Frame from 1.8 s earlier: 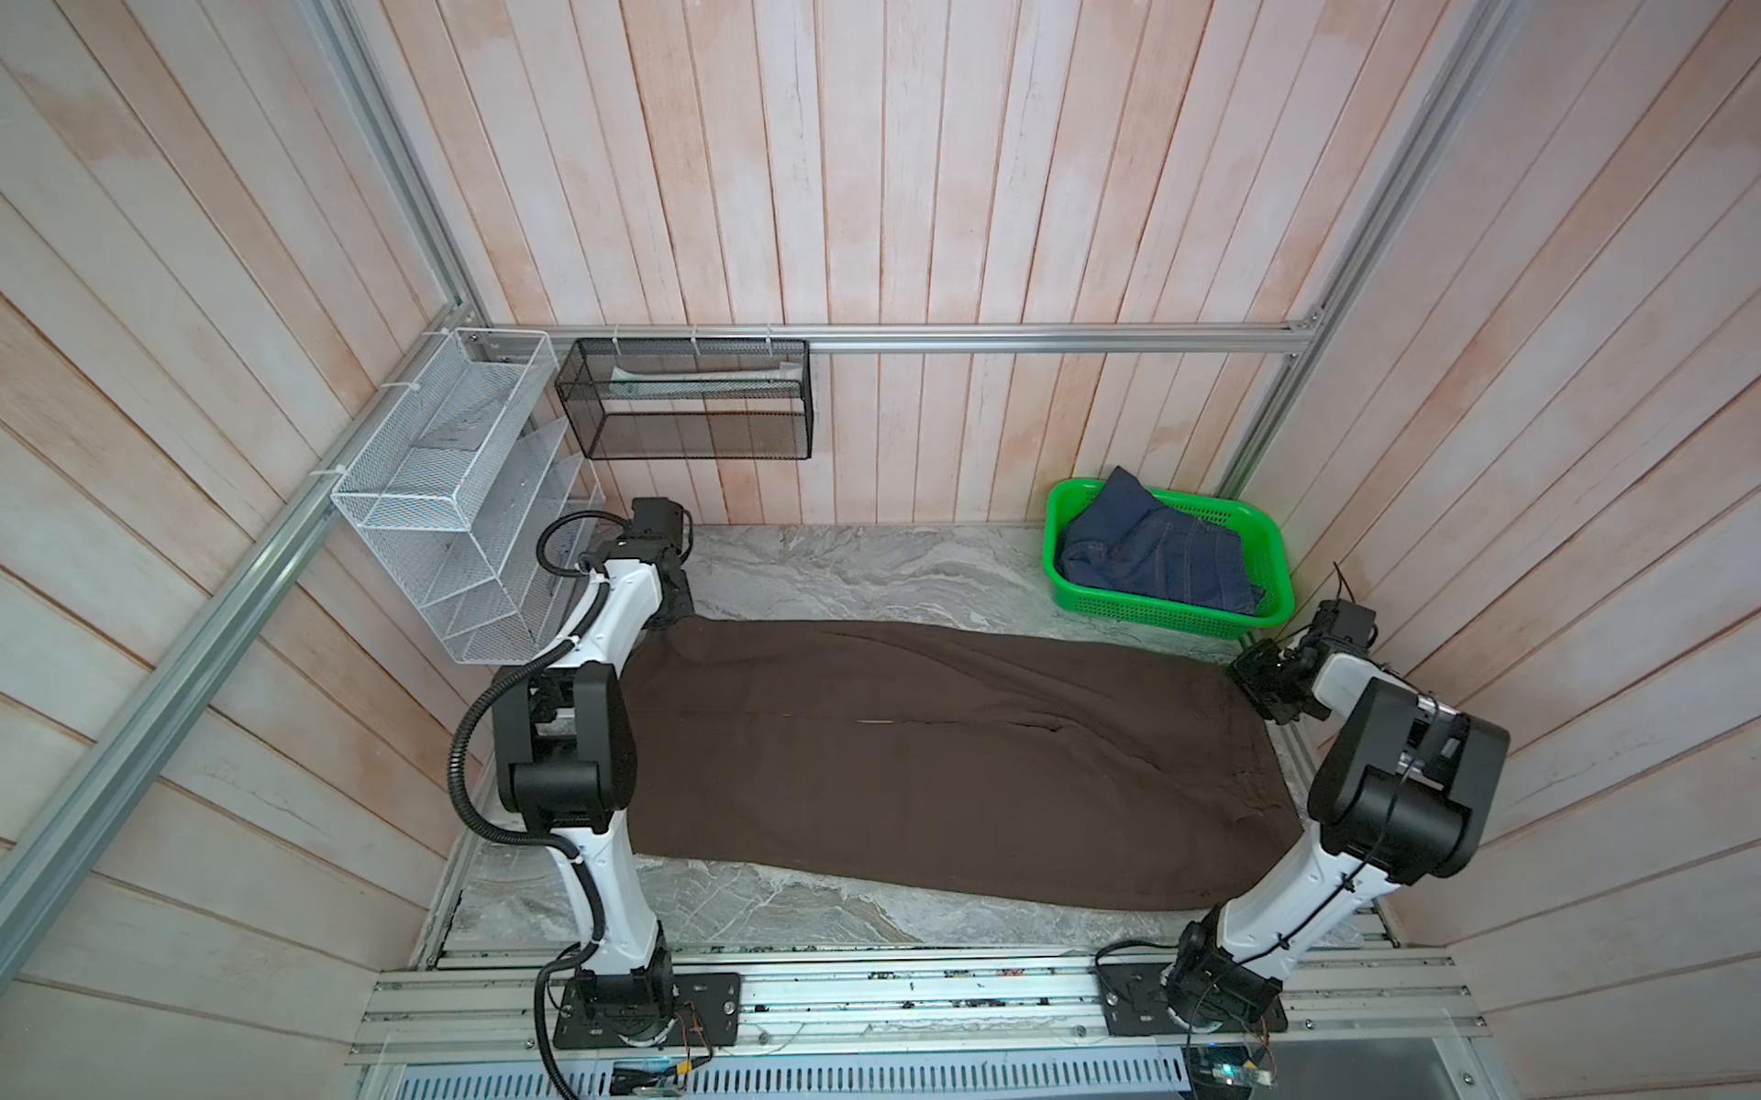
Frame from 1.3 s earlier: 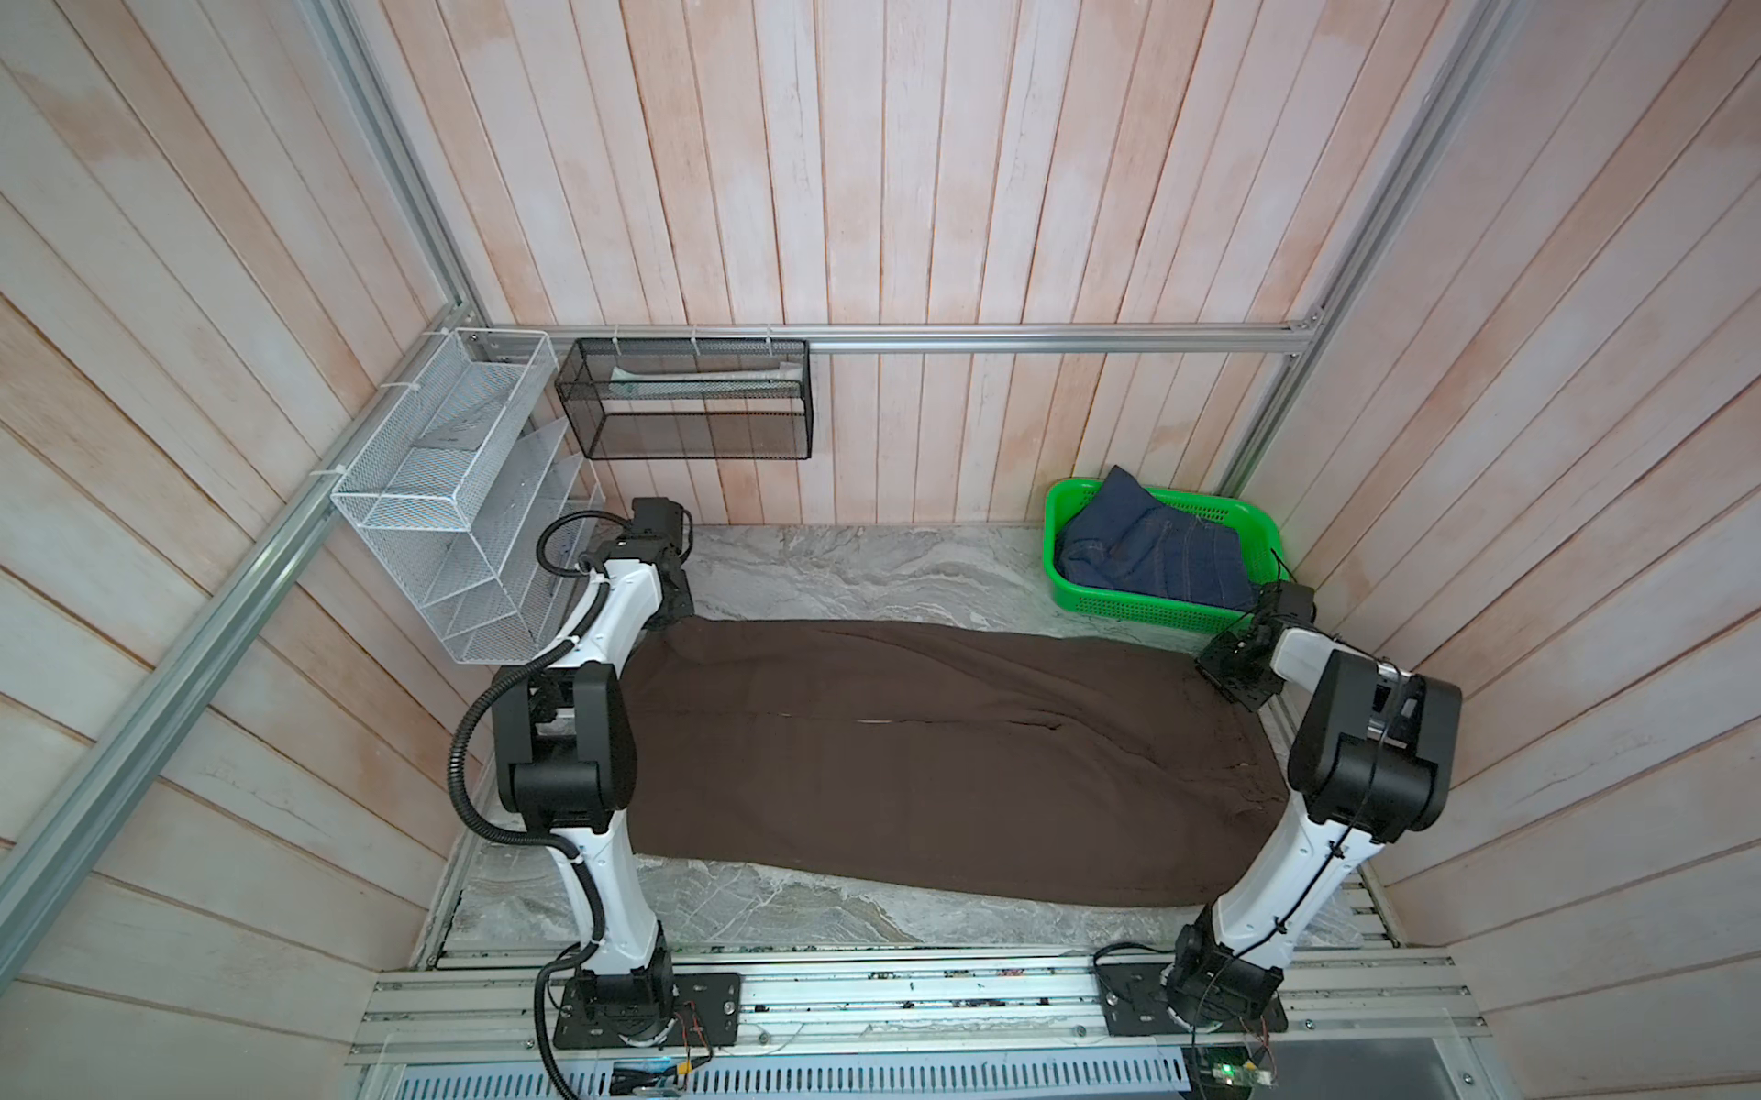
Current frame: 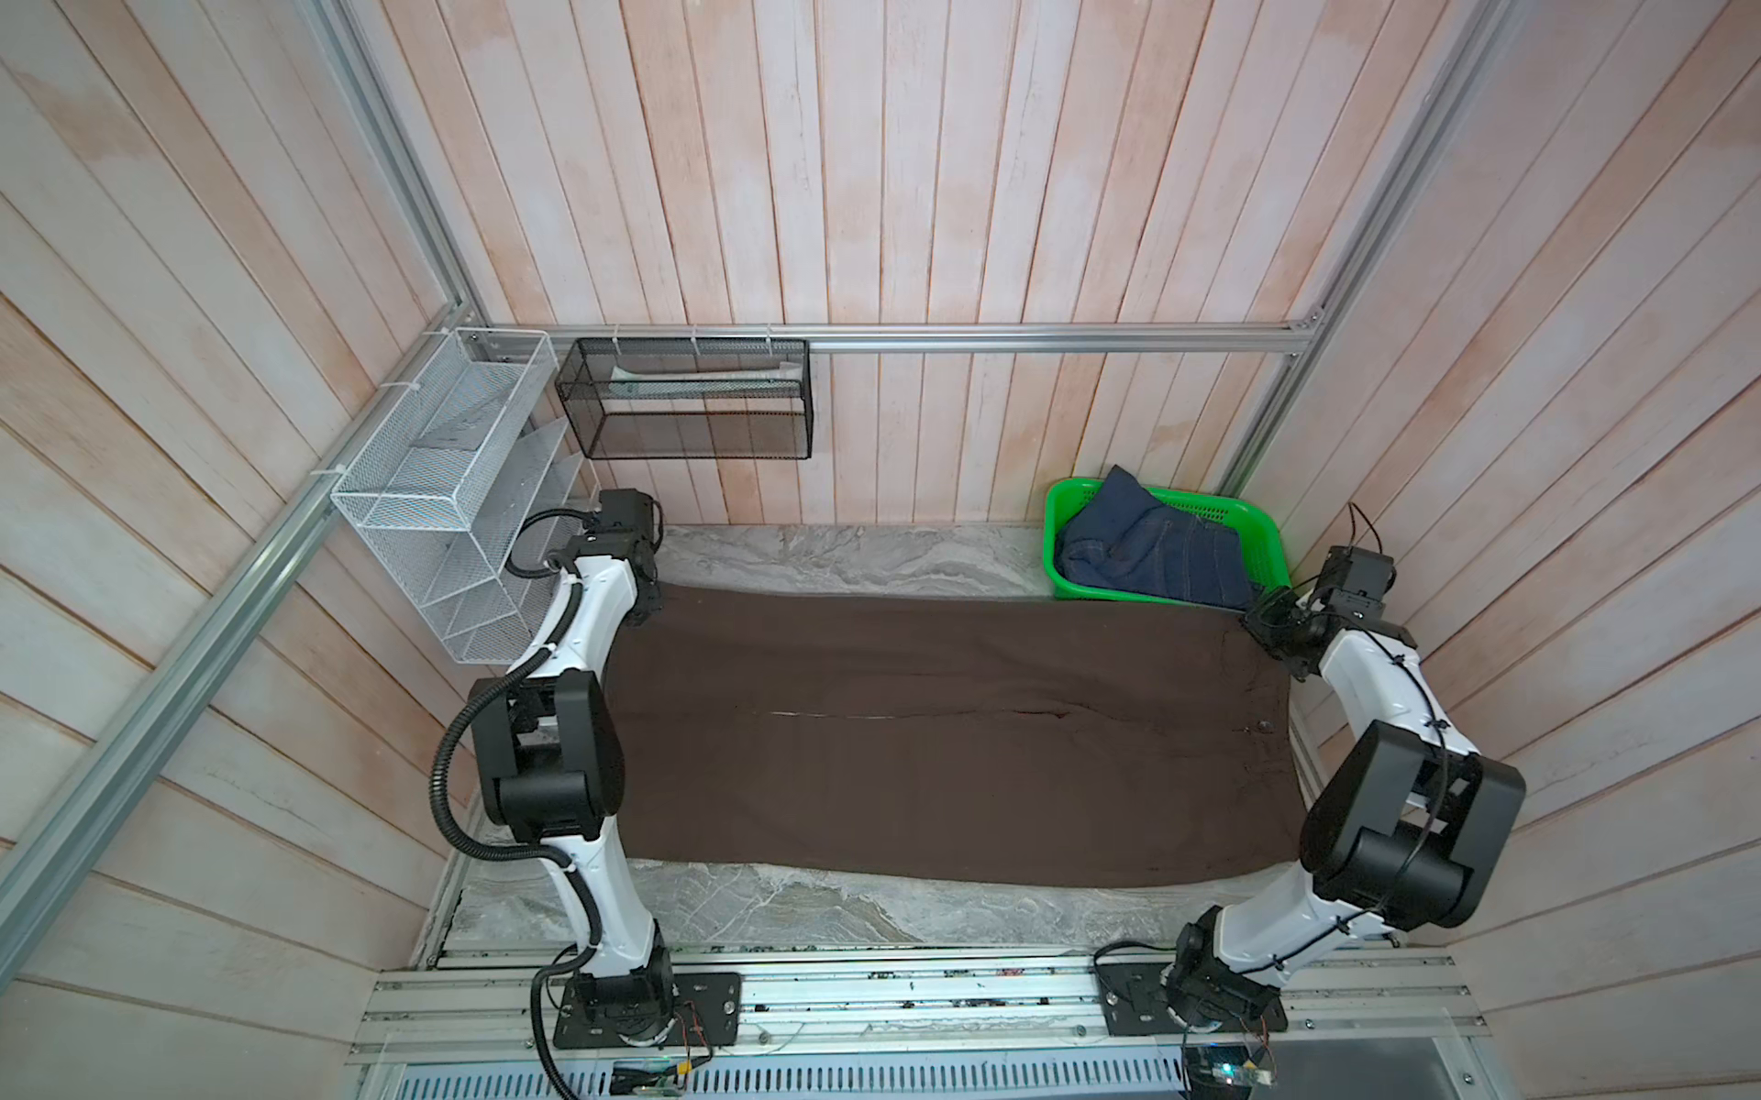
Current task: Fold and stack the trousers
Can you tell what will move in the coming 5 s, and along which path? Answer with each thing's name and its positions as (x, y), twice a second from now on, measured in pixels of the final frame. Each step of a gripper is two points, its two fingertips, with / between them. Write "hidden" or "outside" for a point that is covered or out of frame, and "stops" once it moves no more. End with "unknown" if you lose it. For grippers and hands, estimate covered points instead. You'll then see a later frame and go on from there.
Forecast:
brown trousers: (949, 737) (949, 722) (947, 718) (949, 720) (949, 720) (954, 735) (957, 745) (965, 749) stops
robot's left gripper: (609, 609)/(609, 609) (601, 603)/(601, 603) (621, 598)/(640, 594) (610, 583)/(654, 573) (694, 737)/(731, 724) (681, 759)/(719, 741) (662, 724)/(701, 705) (631, 765)/(668, 744) (640, 723)/(677, 706) (697, 654)/(728, 643) (647, 681)/(678, 668)
robot's right gripper: (1260, 625)/(1260, 625) (1262, 610)/(1262, 610) (1225, 587)/(1237, 602) (1274, 573)/(1296, 598) (1182, 732)/(1197, 753) (1184, 758)/(1197, 779) (1203, 755)/(1217, 777) (1215, 779)/(1227, 801) (1215, 773)/(1229, 795) (1206, 730)/(1220, 751) (1194, 720)/(1208, 740)

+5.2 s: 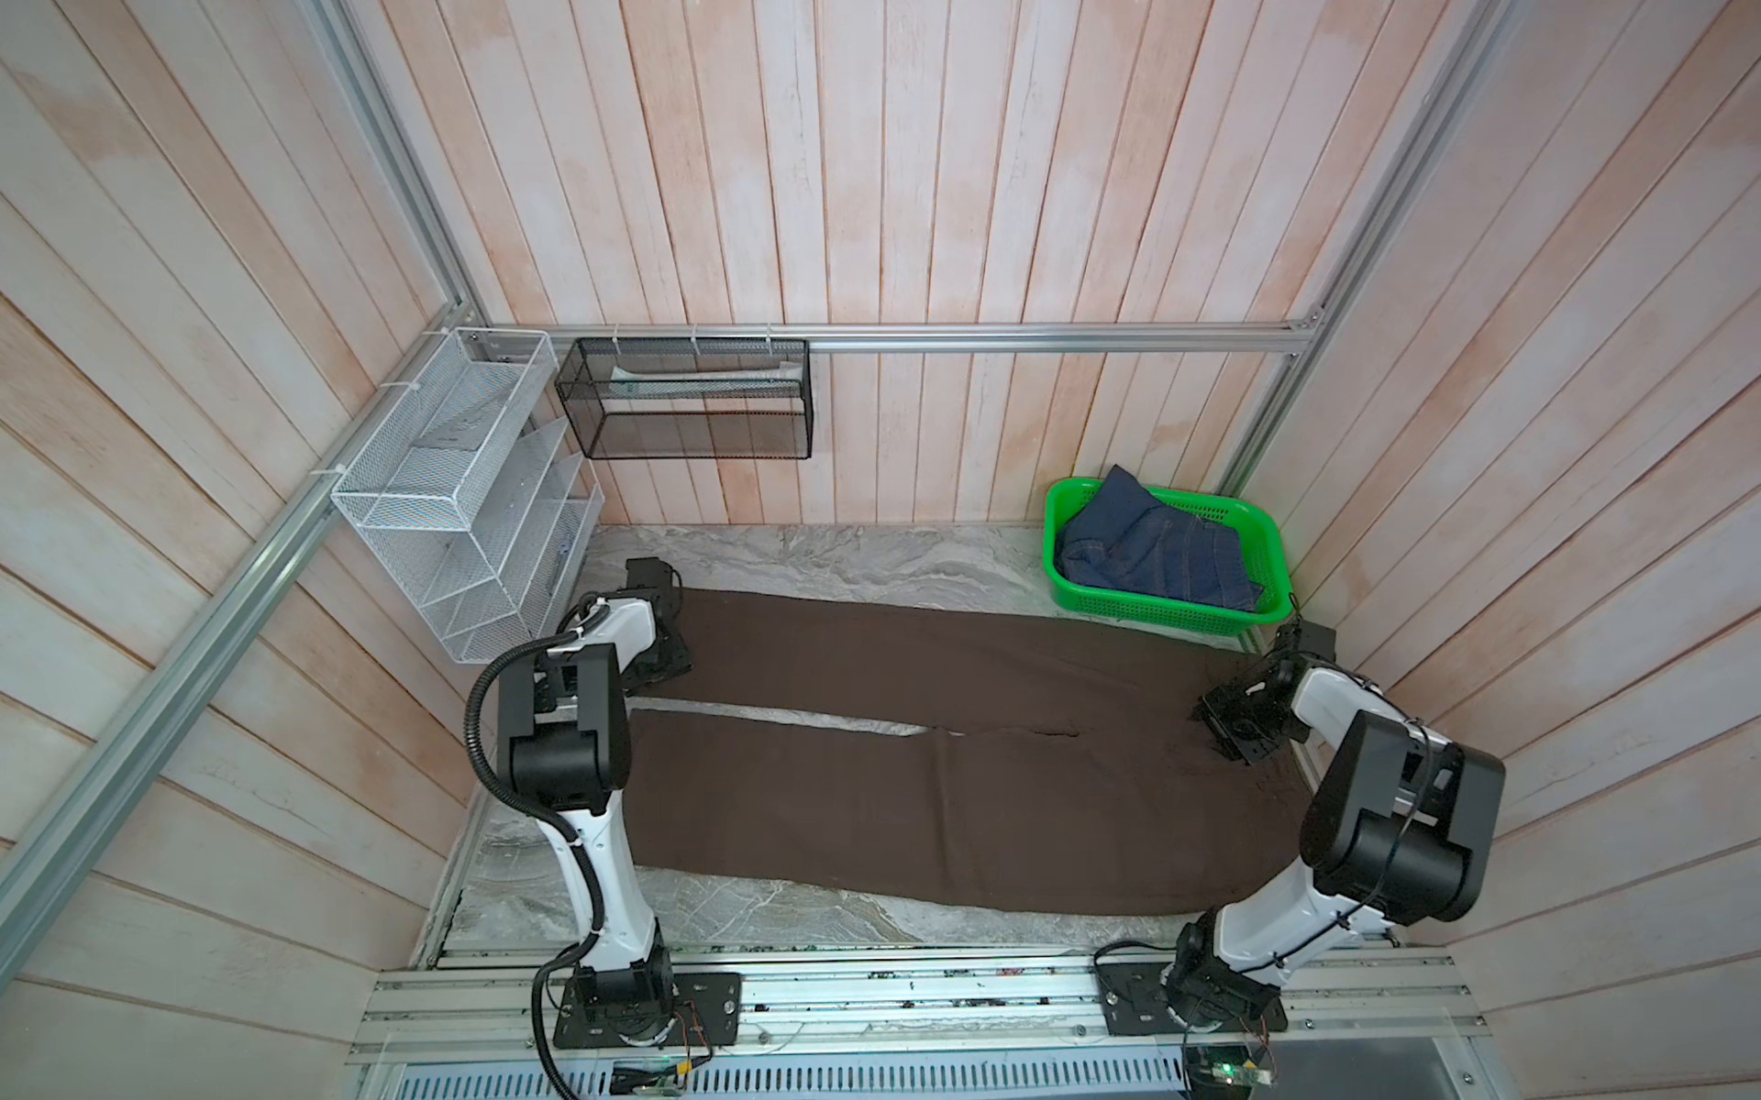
robot's left gripper: (637, 686)/(669, 673) (670, 610)/(710, 598) (665, 610)/(706, 598) (662, 594)/(704, 583) (660, 593)/(702, 582) (656, 593)/(697, 582) (647, 591)/(689, 580) (626, 603)/(669, 589) (635, 574)/(675, 559) (630, 593)/(665, 580) (645, 598)/(669, 589)
robot's right gripper: (1192, 719)/(1206, 739) (1259, 684)/(1271, 704) (1272, 664)/(1285, 682) (1264, 660)/(1279, 676) (1254, 646)/(1268, 662) (1250, 649)/(1256, 656) (1255, 653)/(1255, 653) (1277, 647)/(1277, 647) (1268, 661)/(1268, 661) (1250, 656)/(1250, 656) (1248, 657)/(1248, 657)

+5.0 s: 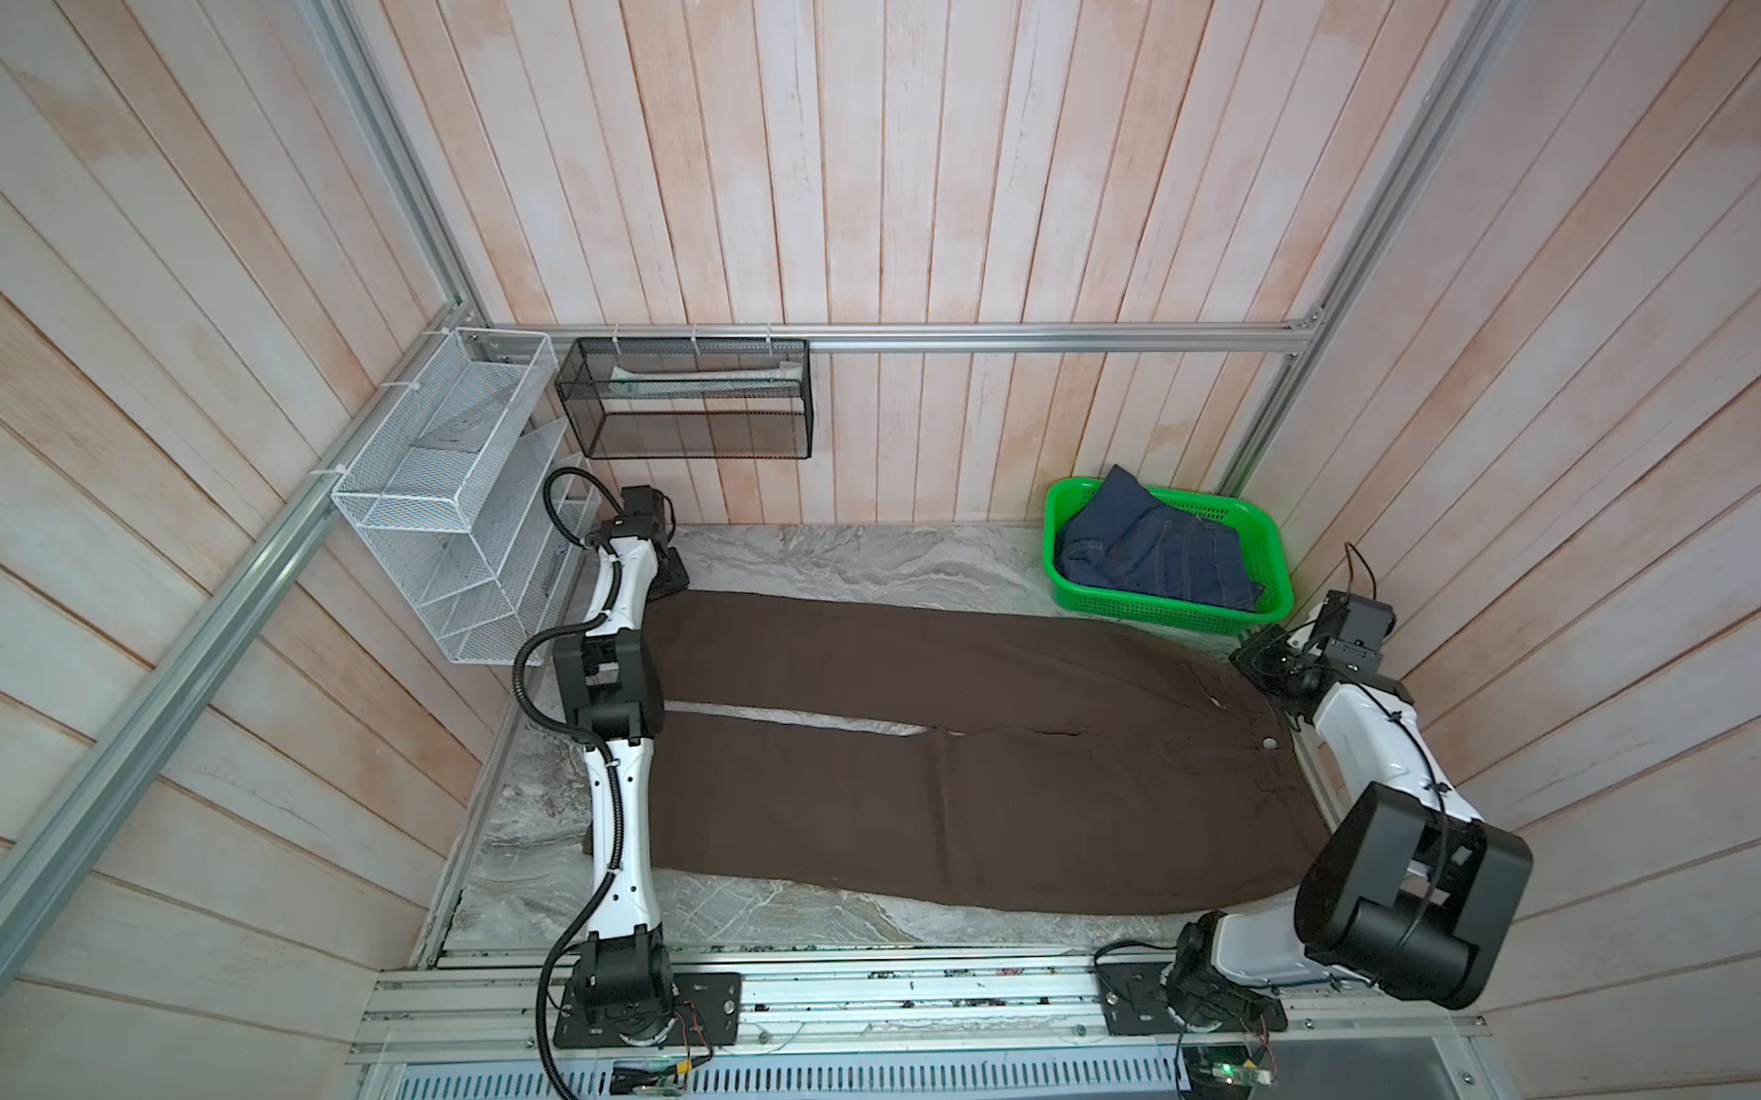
brown trousers: (960, 756) (960, 756) (957, 748) (957, 717) (955, 691) (937, 700) (909, 744) (919, 755) (931, 757) (946, 745) (947, 745)
robot's left gripper: (644, 598)/(669, 589) (656, 593)/(658, 593) (616, 556)/(618, 555) (602, 589)/(604, 587) (599, 502)/(601, 501) (613, 578)/(616, 576) (589, 651)/(591, 649) (584, 704)/(586, 702) (602, 740)/(603, 738) (586, 702)/(589, 699) (613, 743)/(615, 741)
robot's right gripper: (1248, 657)/(1248, 657) (1248, 658)/(1248, 658) (1300, 661)/(1300, 661) (1312, 642)/(1312, 642) (1321, 552)/(1321, 552) (1310, 584)/(1310, 584) (1336, 658)/(1336, 658) (1356, 693)/(1356, 693) (1347, 710)/(1347, 710) (1338, 568)/(1338, 568) (1307, 634)/(1307, 634)

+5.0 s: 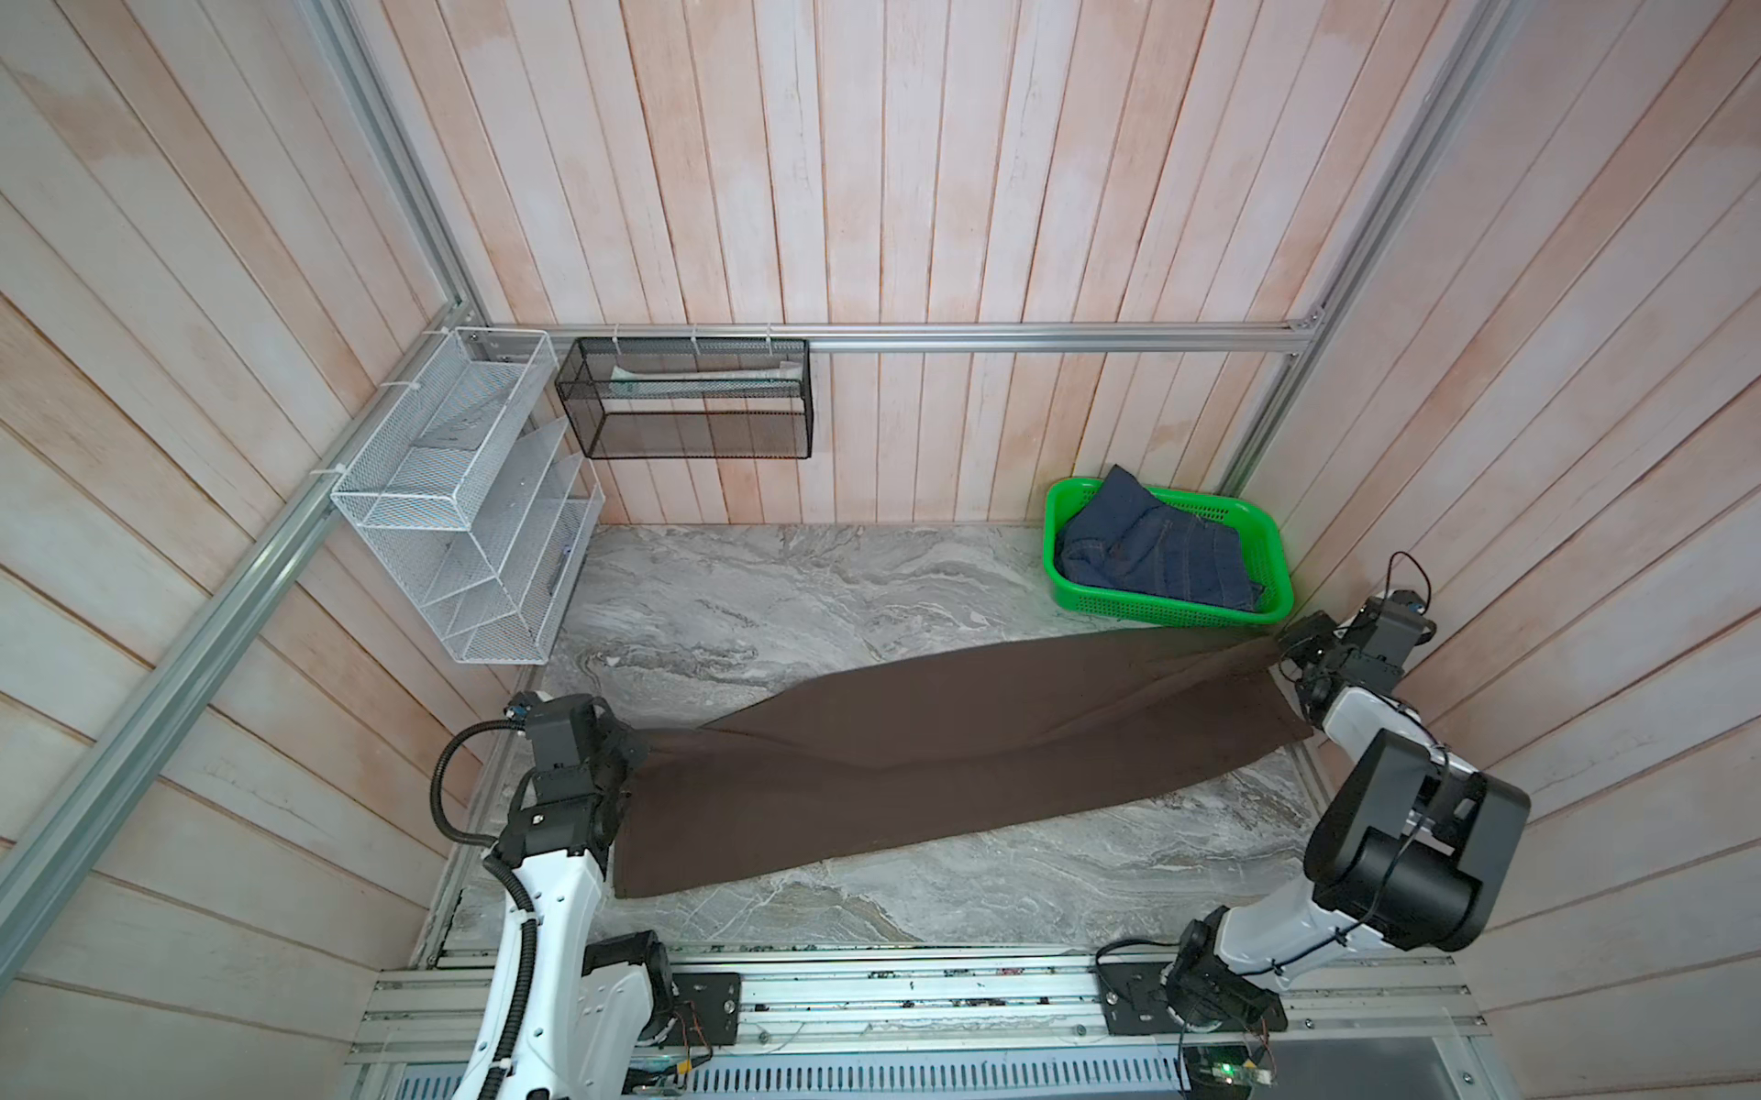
brown trousers: (947, 745) (947, 748) (947, 756) (948, 763) (952, 765) (955, 767) (955, 767) (966, 754) (977, 741) (991, 740) (993, 742)
robot's left gripper: (610, 739)/(613, 737) (613, 761)/(615, 758) (599, 773)/(601, 770) (591, 782)/(593, 779) (594, 792)/(596, 788) (579, 817)/(604, 773) (630, 754)/(656, 724) (701, 809)/(728, 786) (696, 772)/(724, 750) (701, 709)/(736, 692) (624, 724)/(661, 693)
robot's right gripper: (1309, 629)/(1309, 629) (1321, 660)/(1321, 660) (1338, 680)/(1338, 680) (1359, 694)/(1359, 694) (1352, 731)/(1352, 731) (1356, 735)/(1375, 755) (1259, 633)/(1284, 657) (1039, 711)/(1057, 719) (1057, 712)/(1071, 721) (1074, 725)/(1086, 736) (1056, 731)/(1071, 741)

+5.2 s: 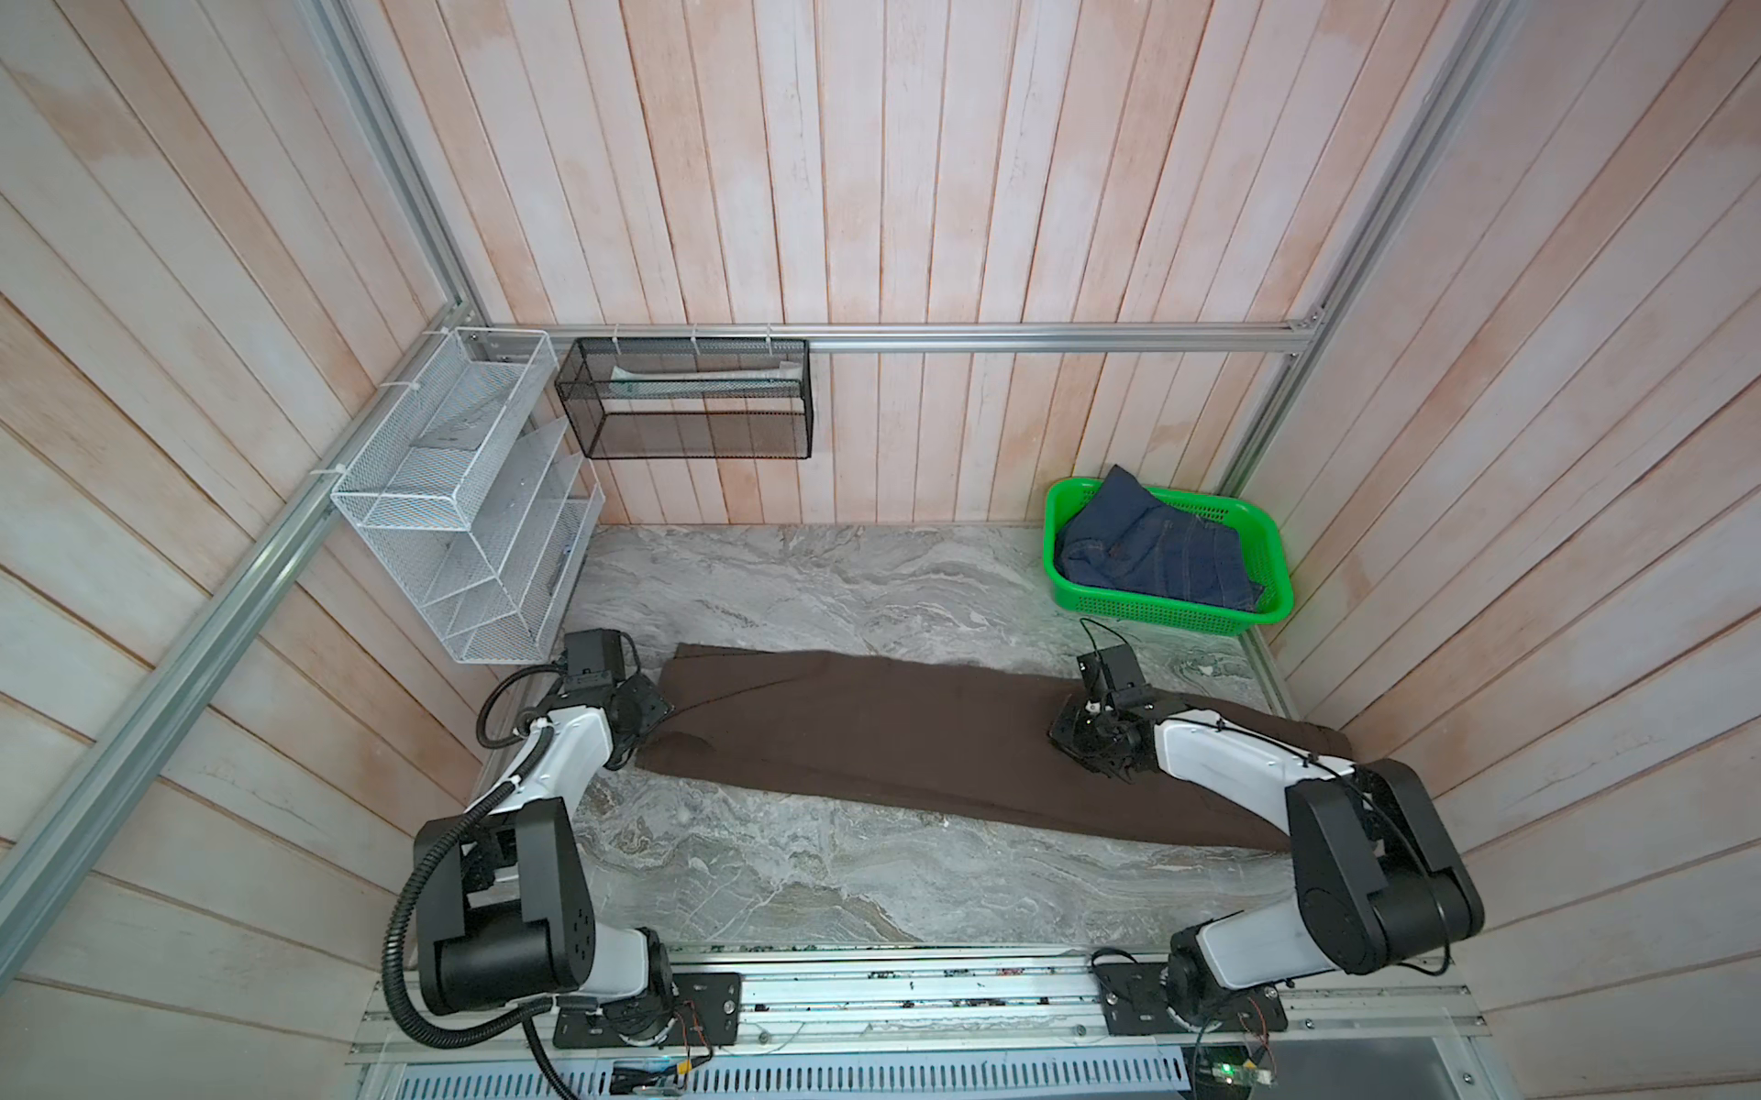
robot's left gripper: (621, 739)/(656, 706) (647, 753)/(670, 727) (741, 673)/(744, 672) (921, 761)/(934, 765) (911, 708)/(951, 717) (928, 707)/(965, 713) (933, 689)/(963, 693) (938, 682)/(941, 682) (1090, 667)/(1094, 669) (1055, 651)/(1059, 652) (903, 638)/(908, 639)
robot's right gripper: (1053, 734)/(1067, 744) (1053, 735)/(1067, 745) (1053, 734)/(1067, 744) (1062, 732)/(1076, 741) (1078, 725)/(1093, 735) (1100, 724)/(1115, 735) (1096, 736)/(1109, 745) stops

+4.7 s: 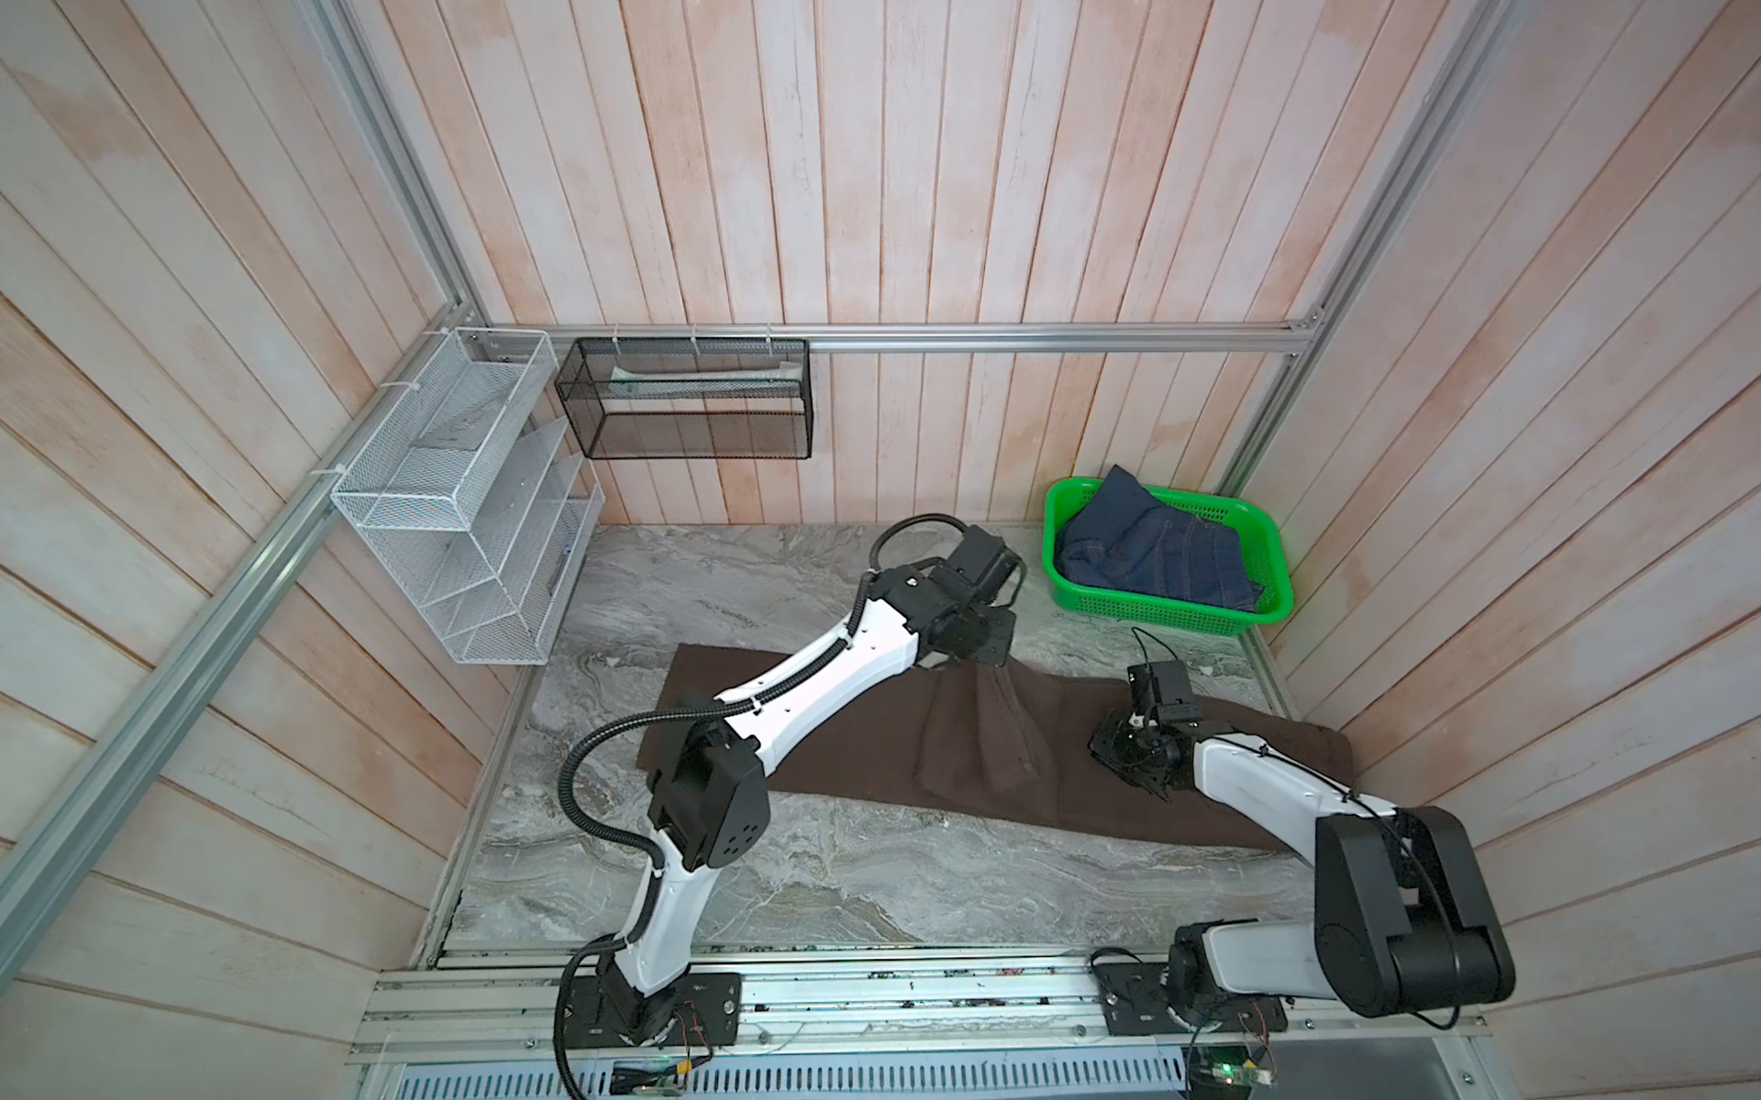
robot's left gripper: (987, 639)/(991, 639) (877, 668)/(907, 670) (845, 701)/(874, 699) (861, 720)/(883, 714) (868, 729)/(885, 723) (879, 727)/(887, 724) (814, 707)/(814, 707) (677, 682)/(677, 682) (654, 658)/(654, 658) (634, 667)/(672, 668) (626, 736)/(657, 726)

